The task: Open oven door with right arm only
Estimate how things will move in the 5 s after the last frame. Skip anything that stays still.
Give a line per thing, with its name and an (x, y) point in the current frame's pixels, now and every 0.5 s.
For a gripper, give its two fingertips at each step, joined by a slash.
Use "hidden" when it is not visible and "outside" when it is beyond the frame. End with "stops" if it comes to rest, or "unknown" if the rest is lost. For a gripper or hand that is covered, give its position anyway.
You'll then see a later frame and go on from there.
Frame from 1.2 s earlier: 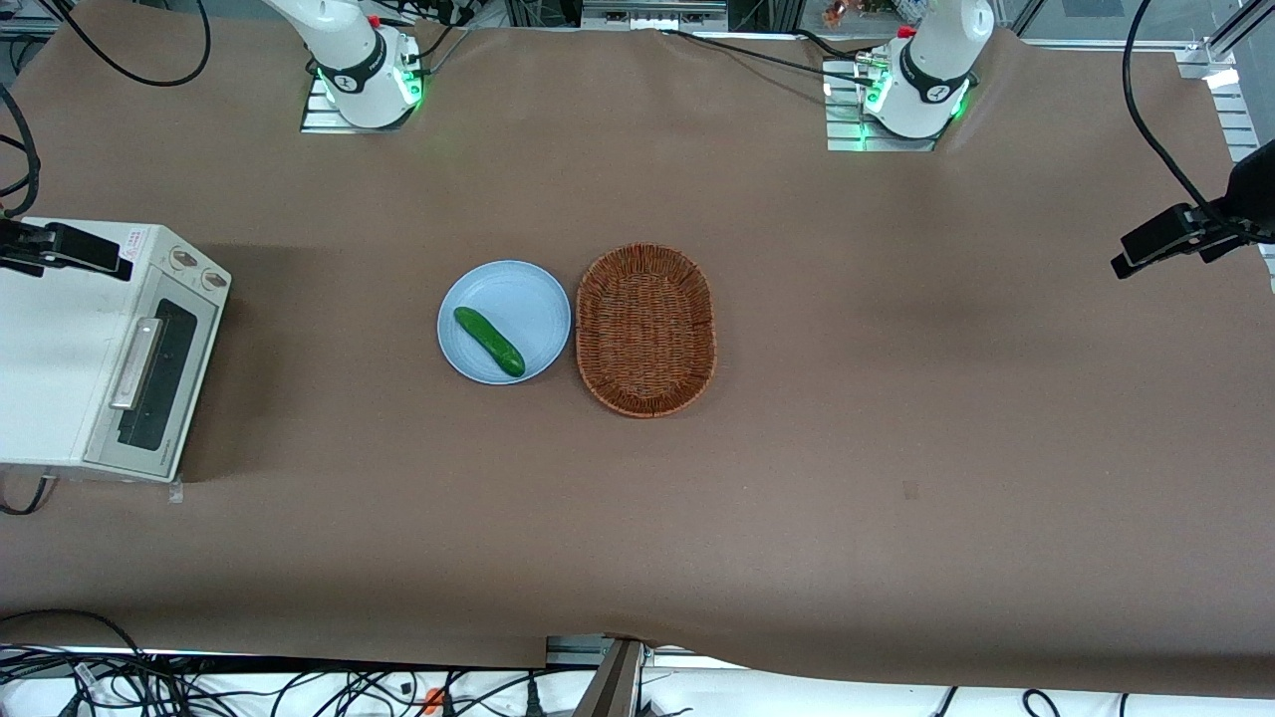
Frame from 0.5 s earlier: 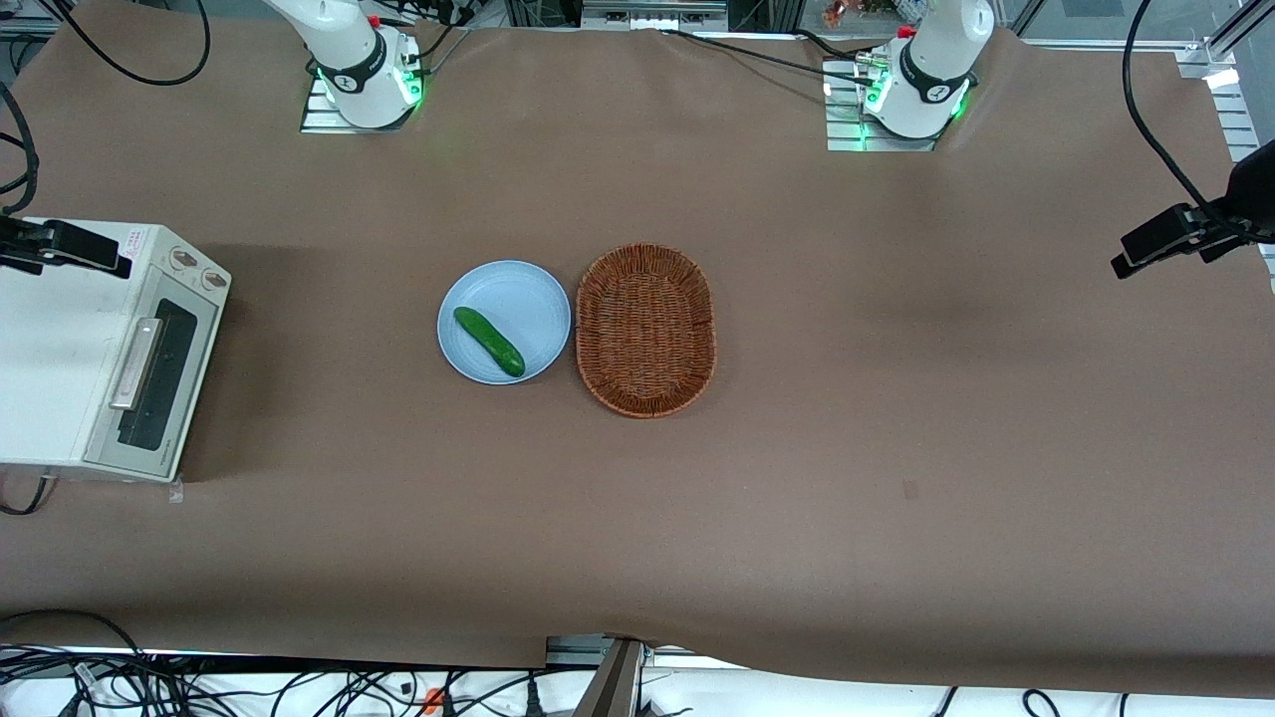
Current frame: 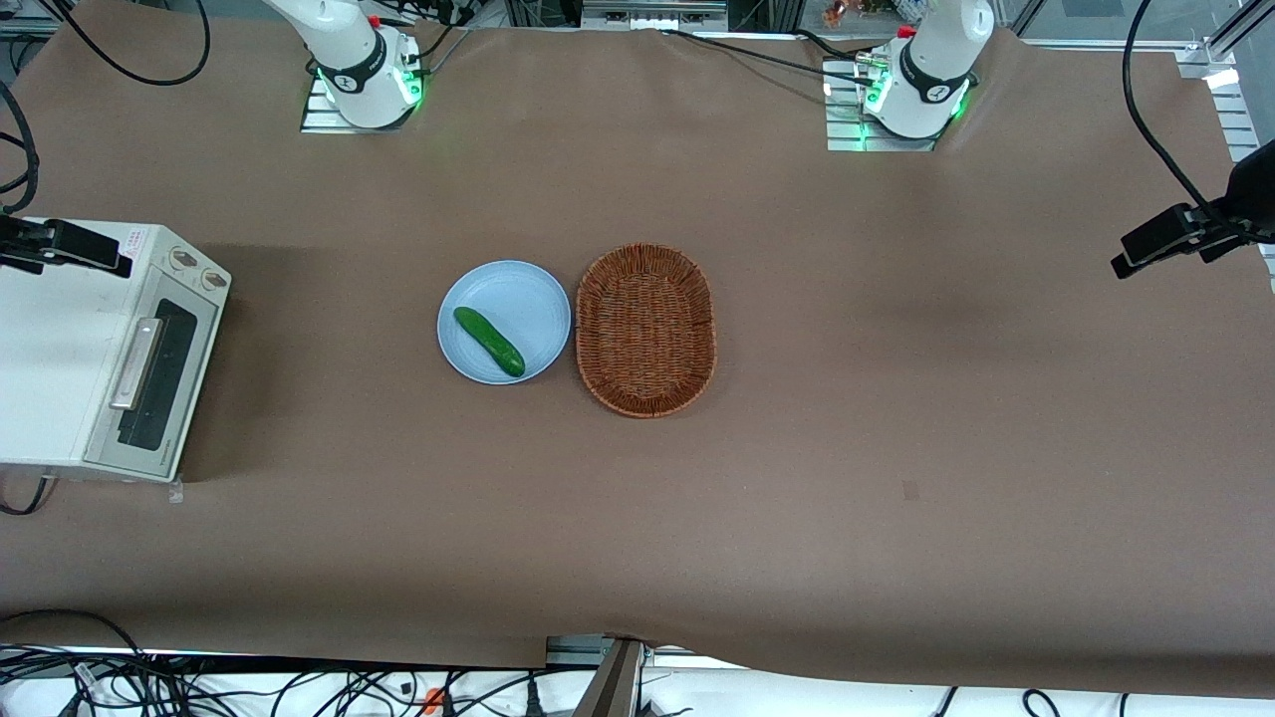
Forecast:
left gripper: (133, 261)/(130, 279) (137, 255)/(133, 273) (141, 252)/(137, 270) (162, 252)/(159, 269) (204, 255)/(202, 271) (227, 287)/(223, 301) (188, 338)/(166, 335) (160, 358)/(134, 353) (146, 364)/(131, 358) (158, 363)/(144, 358) (175, 363)/(161, 357)

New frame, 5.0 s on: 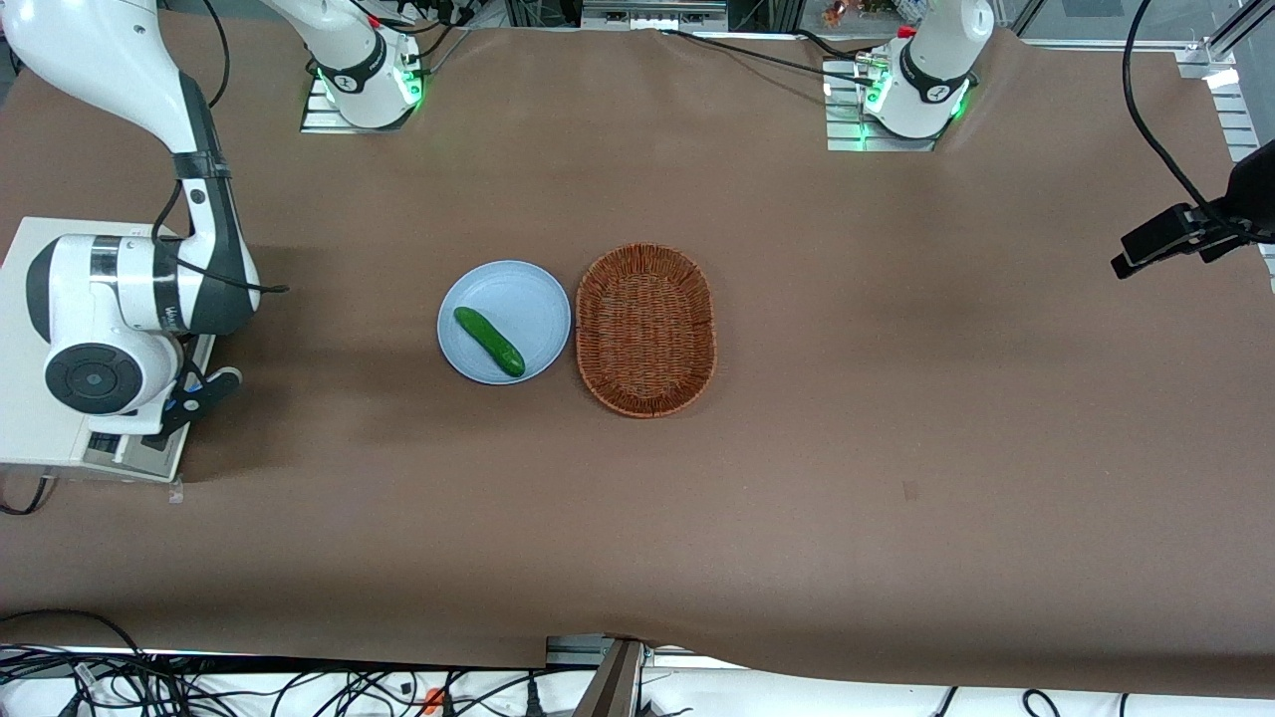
toaster oven door: (167, 374) (190, 377) (211, 381) (227, 387) (236, 391) stops
left gripper: (171, 363)/(157, 356) (221, 365)/(207, 359) (261, 368)/(249, 360) (284, 367)/(276, 357) (298, 364)/(292, 358) (299, 360)/(295, 365) (302, 356)/(298, 370) (284, 339)/(281, 357) (224, 306)/(222, 324) (163, 267)/(161, 286) (125, 243)/(122, 263)

